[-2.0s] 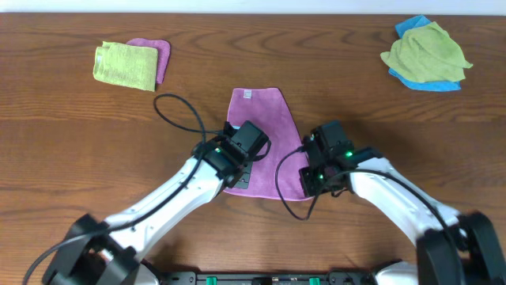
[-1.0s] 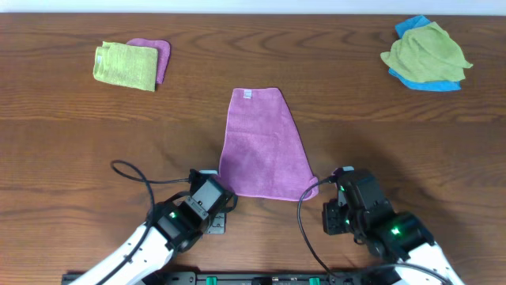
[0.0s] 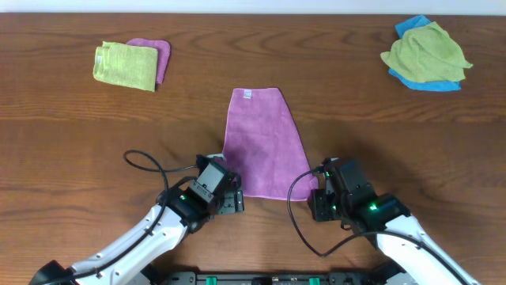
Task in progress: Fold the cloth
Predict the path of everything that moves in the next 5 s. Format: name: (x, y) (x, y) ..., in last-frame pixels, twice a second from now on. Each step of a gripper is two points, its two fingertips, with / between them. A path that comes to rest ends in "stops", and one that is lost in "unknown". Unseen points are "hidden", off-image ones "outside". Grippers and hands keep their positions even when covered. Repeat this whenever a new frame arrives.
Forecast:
purple cloth with white tag: (265, 148) (265, 148) (265, 148) (264, 148) (262, 147) (262, 138) (263, 124) (264, 112) (264, 113) (263, 115) (264, 118)
robot's left gripper: (213, 196)/(242, 194) (217, 193)/(243, 192) (215, 186)/(236, 184) (225, 183)/(243, 182) (233, 190)/(234, 190) (233, 156)/(233, 156) (211, 108)/(211, 108) (218, 89)/(218, 89) (217, 51)/(218, 51) (220, 89)/(221, 89) (220, 113)/(221, 113)
robot's right gripper: (308, 202)/(322, 201) (306, 195)/(319, 194) (310, 192)/(321, 191) (308, 186)/(319, 186) (314, 185)/(314, 185) (313, 153)/(313, 153) (324, 110)/(324, 110) (322, 90)/(322, 90) (331, 50)/(331, 50) (330, 87)/(330, 87) (329, 112)/(329, 112)

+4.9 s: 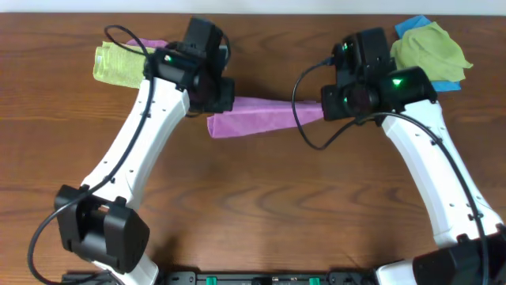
purple cloth with white tag: (263, 116) (266, 128) (267, 140) (266, 170) (265, 188) stops
robot's left gripper: (222, 105)/(222, 105) (207, 140)/(208, 140) (207, 141)/(208, 141) (197, 163)/(218, 162) (191, 155)/(229, 155) (215, 150)/(216, 150) (228, 146)/(228, 146) (231, 144)/(232, 144) stops
robot's right gripper: (330, 107)/(330, 107) (332, 137)/(332, 137) (331, 142)/(331, 142) (321, 183)/(360, 178) (320, 167)/(352, 162) (323, 157)/(323, 157) (314, 168)/(314, 168) (310, 170)/(310, 170) (316, 167)/(316, 167) stops

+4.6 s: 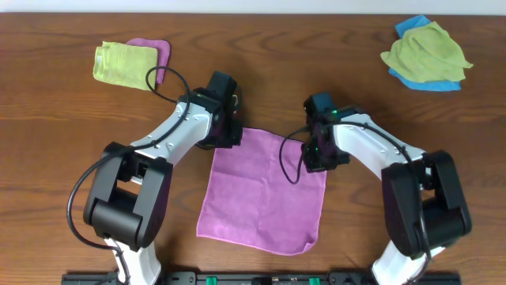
purple cloth with white tag: (264, 190) (264, 189) (264, 188) (264, 184) (265, 178) (268, 170) stops
robot's left gripper: (232, 142)/(232, 142) (231, 139)/(231, 139) (229, 140)/(230, 140) (230, 135)/(230, 135) (229, 131)/(229, 131) (210, 110)/(211, 109) (208, 101)/(209, 101) (231, 125)/(232, 125) (221, 130)/(222, 130) (224, 132)/(225, 132) (225, 133)/(225, 133)
robot's right gripper: (317, 168)/(317, 168) (315, 166)/(315, 166) (314, 164)/(314, 164) (310, 154)/(310, 154) (312, 145)/(312, 145) (318, 119)/(318, 119) (319, 121)/(319, 121) (318, 121)/(318, 121) (318, 120)/(318, 120) (320, 127)/(320, 127) (298, 125)/(298, 125)

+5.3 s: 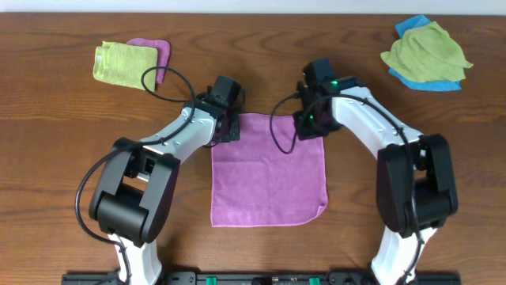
purple cloth with white tag: (268, 170) (268, 170) (268, 169) (267, 161) (272, 150) (273, 147) stops
robot's left gripper: (225, 133)/(225, 133) (225, 133)/(225, 133) (225, 132)/(225, 132) (226, 123)/(227, 123) (232, 107)/(232, 107) (231, 107)/(232, 107) (232, 109)/(232, 109) (231, 111)/(232, 110) (212, 102)/(230, 100) (194, 89)/(231, 86) (170, 125)/(218, 129)
robot's right gripper: (305, 134)/(305, 134) (308, 135)/(308, 135) (309, 136)/(309, 136) (306, 129)/(306, 129) (318, 118)/(318, 118) (319, 114)/(319, 114) (317, 111)/(317, 111) (317, 111)/(317, 111) (314, 94)/(322, 93) (315, 93)/(341, 89) (338, 131)/(378, 121)

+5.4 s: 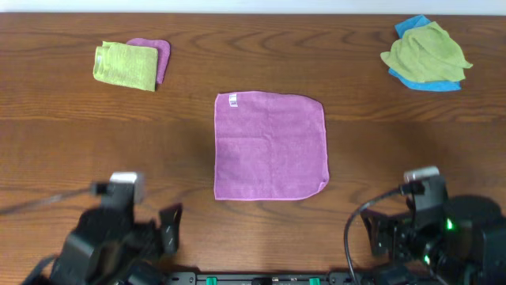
robot's left gripper: (132, 210)/(178, 211) (124, 211)/(168, 209) (140, 165)/(186, 167) (144, 129)/(191, 126) (147, 118)/(194, 118) (135, 107)/(181, 101) (130, 144)/(171, 133) (156, 183)/(196, 180) (178, 195)/(216, 195) (202, 196)/(237, 198) (209, 203)/(243, 206)
robot's right gripper: (358, 215)/(400, 207) (363, 212)/(412, 204) (357, 173)/(406, 168) (347, 152)/(395, 145) (333, 144)/(378, 136) (352, 130)/(400, 130) (349, 145)/(394, 146) (317, 192)/(357, 190) (308, 212)/(348, 209) (308, 208)/(346, 209) (305, 207)/(341, 213)

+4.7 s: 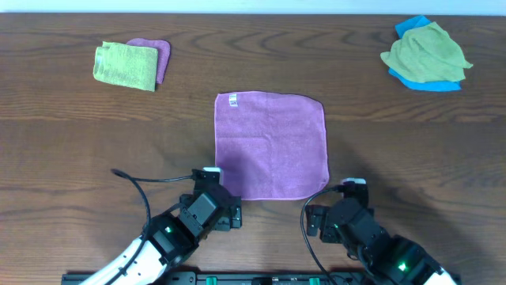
robot's left gripper: (206, 200)/(241, 202) (211, 201)/(245, 204) (211, 201)/(245, 202) (208, 204)/(244, 202) (199, 205)/(232, 194) (204, 203)/(235, 190) (207, 199)/(239, 186) (218, 195)/(239, 185) (224, 198)/(241, 189) (224, 199)/(239, 191) (224, 201)/(236, 194)
robot's right gripper: (306, 209)/(343, 212) (304, 205)/(339, 210) (300, 202)/(335, 207) (303, 201)/(335, 205) (306, 197)/(337, 204) (309, 197)/(341, 205) (310, 197)/(340, 205) (311, 197)/(339, 205) (307, 193)/(330, 199) (311, 185)/(331, 192) (316, 180)/(330, 185)

